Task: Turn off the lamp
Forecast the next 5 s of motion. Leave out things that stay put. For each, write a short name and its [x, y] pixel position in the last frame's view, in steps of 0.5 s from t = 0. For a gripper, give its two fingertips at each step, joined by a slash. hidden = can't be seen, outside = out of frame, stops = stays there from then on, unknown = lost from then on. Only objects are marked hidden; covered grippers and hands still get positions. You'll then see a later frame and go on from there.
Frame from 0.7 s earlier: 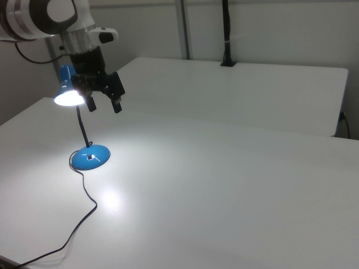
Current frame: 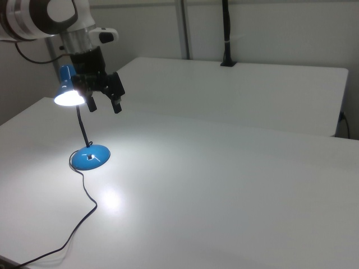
gripper: [118, 112]/[96, 111] [113, 115]/[104, 115] [109, 116]/[108, 116] [107, 120]/[107, 120] [98, 135]/[98, 135] [94, 144]/[93, 144] [92, 152]/[92, 152] [93, 156]/[93, 156] [94, 157]/[94, 157] [94, 158]/[94, 158] [94, 162]/[94, 163]

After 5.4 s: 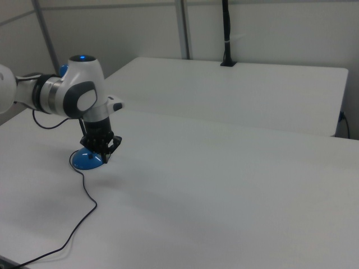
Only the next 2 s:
gripper: [107, 162]/[107, 162] [115, 142]/[114, 142] [118, 119]/[116, 119] [121, 103]/[109, 102] [121, 105]/[98, 102]

